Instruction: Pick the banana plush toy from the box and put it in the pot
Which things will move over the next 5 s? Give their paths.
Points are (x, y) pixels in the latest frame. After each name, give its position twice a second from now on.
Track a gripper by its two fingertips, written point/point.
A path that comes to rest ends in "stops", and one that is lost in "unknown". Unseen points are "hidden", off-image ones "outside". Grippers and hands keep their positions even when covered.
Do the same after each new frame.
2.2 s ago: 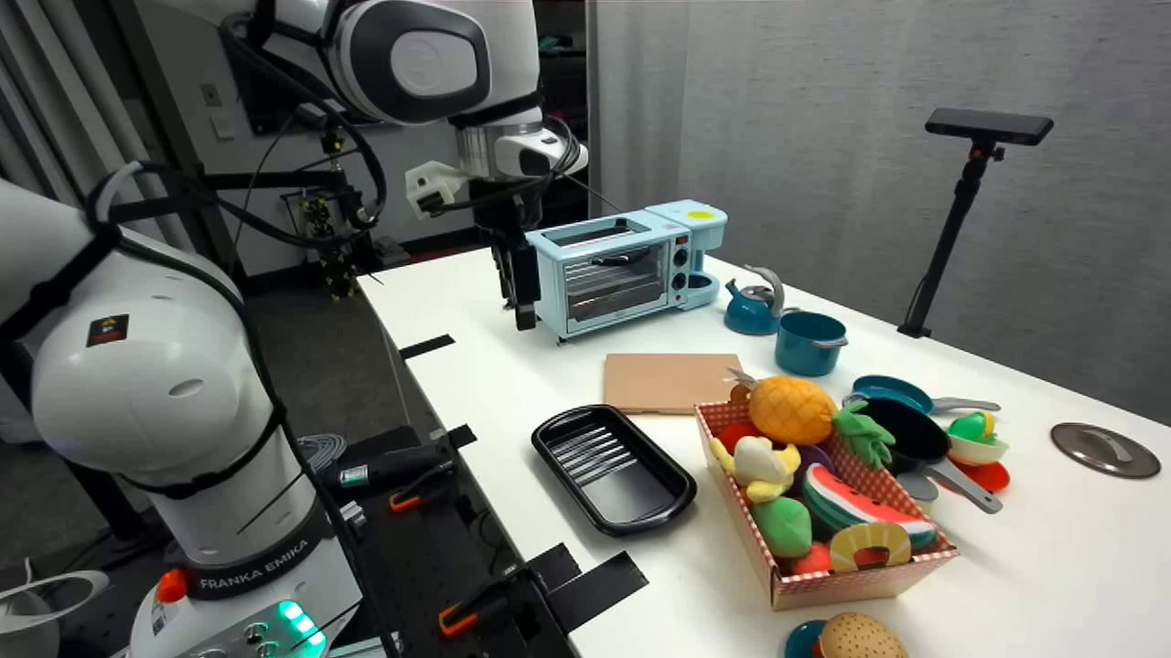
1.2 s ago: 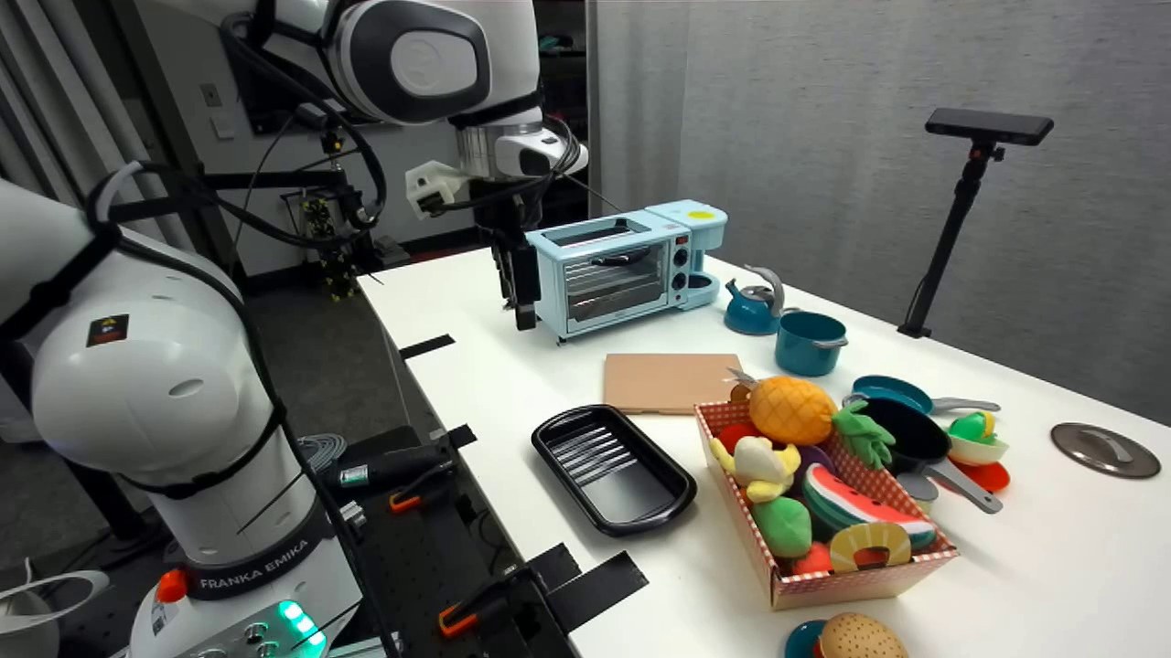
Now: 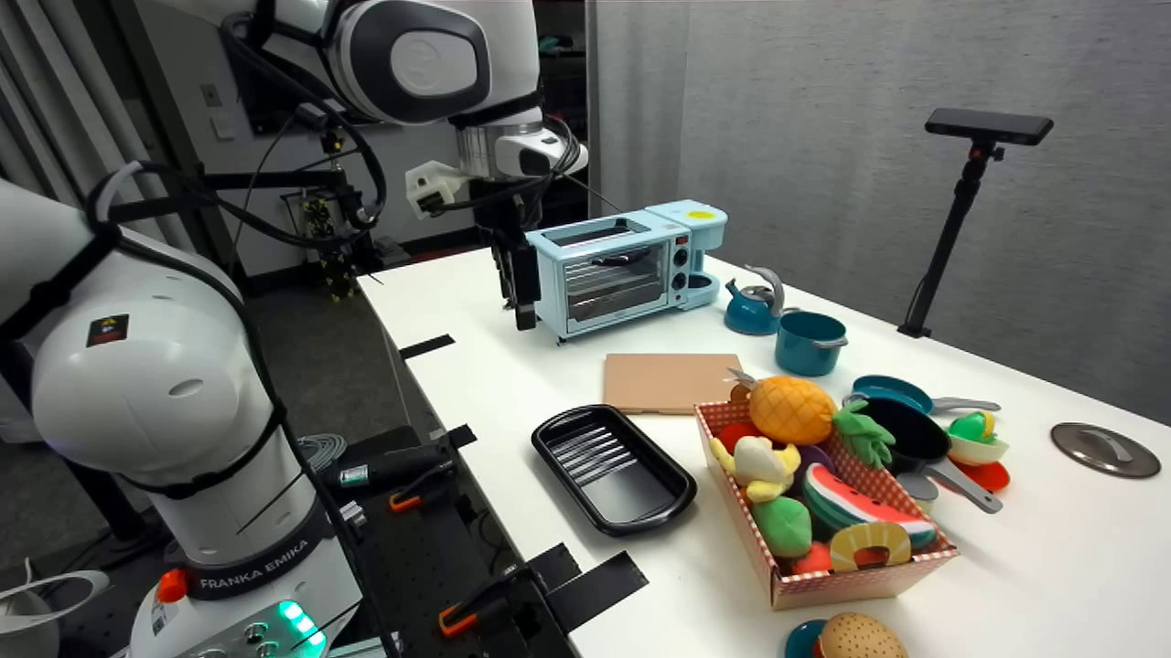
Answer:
gripper: (528, 326)/(512, 297) (528, 326)/(512, 297) (528, 327)/(513, 299) (529, 332)/(514, 303) (531, 333)/(516, 304) (547, 332)/(535, 300) (569, 337)/(558, 302) (598, 337)/(585, 301) (628, 336)/(614, 300) (671, 343)/(657, 302) (686, 371)/(673, 325)

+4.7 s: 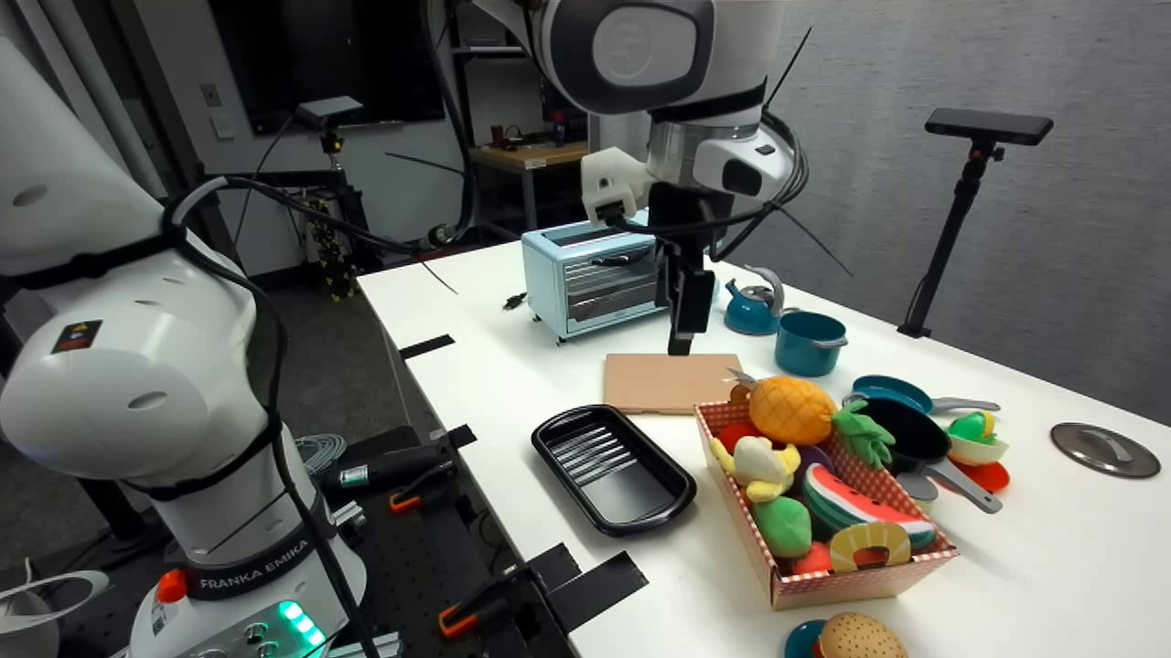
gripper: (678, 352)/(664, 308) (691, 374)/(678, 327) (713, 374)/(699, 324) (732, 373)/(717, 322) (728, 385)/(714, 333) (708, 391)/(695, 338) (702, 404)/(689, 353) (744, 421)/(729, 369) (788, 455)/(772, 400) (768, 490)/(756, 438) (748, 491)/(741, 458)

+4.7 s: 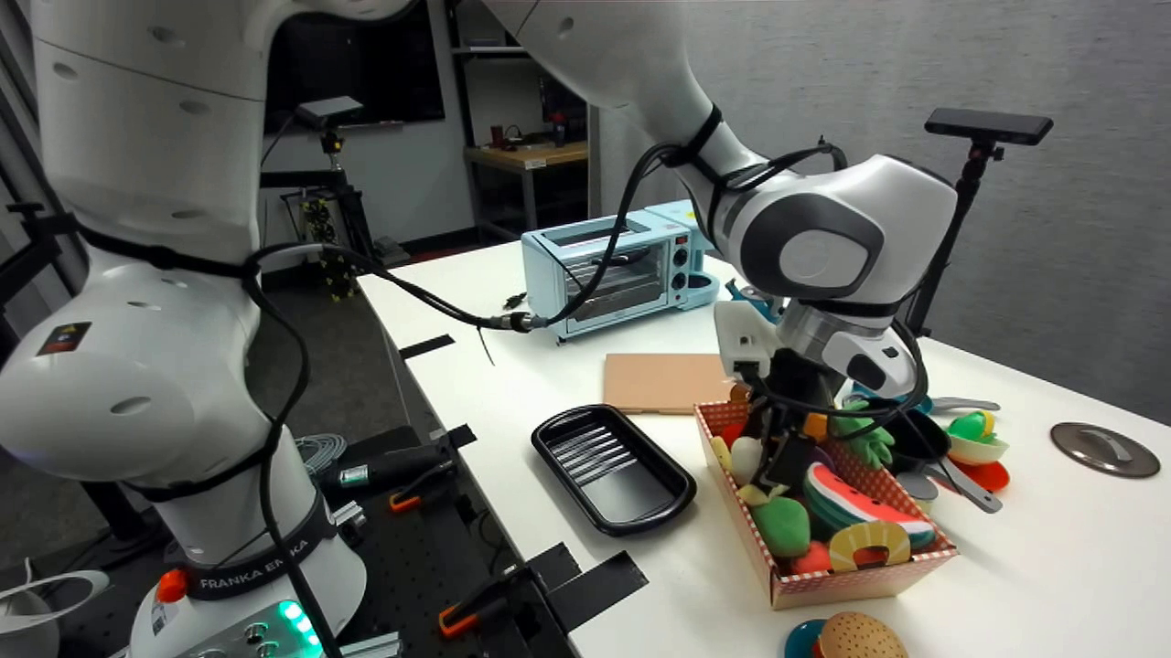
yellow banana plush toy: (756, 468) (757, 461) (770, 435) (786, 373) (807, 323) (825, 295) (853, 284) (879, 277) (899, 270) (913, 273) (926, 279)
gripper: (756, 494)/(746, 446) (745, 485)/(741, 464) (758, 453)/(756, 446) (773, 392)/(770, 385) (795, 344)/(792, 337) (812, 315)/(810, 309) (842, 304)/(839, 298) (867, 298)/(864, 292) (885, 290)/(883, 285) (903, 290)/(901, 286) (917, 297)/(914, 292)

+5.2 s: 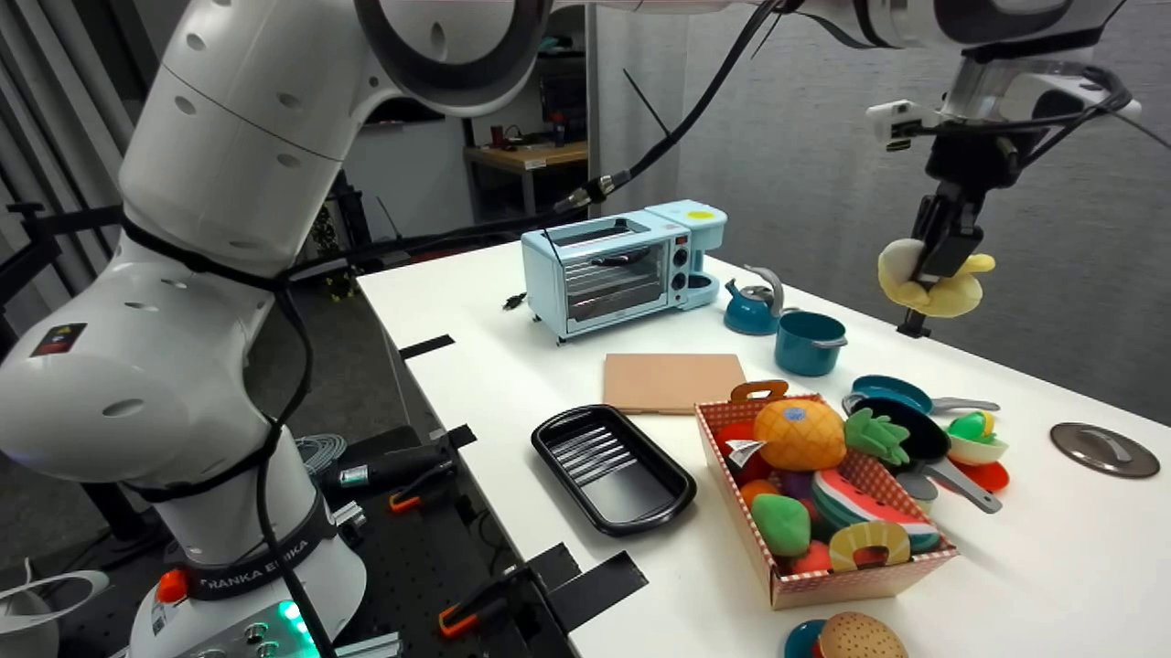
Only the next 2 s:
yellow banana plush toy: (931, 281) (919, 304) (910, 359) (908, 428) (908, 428)

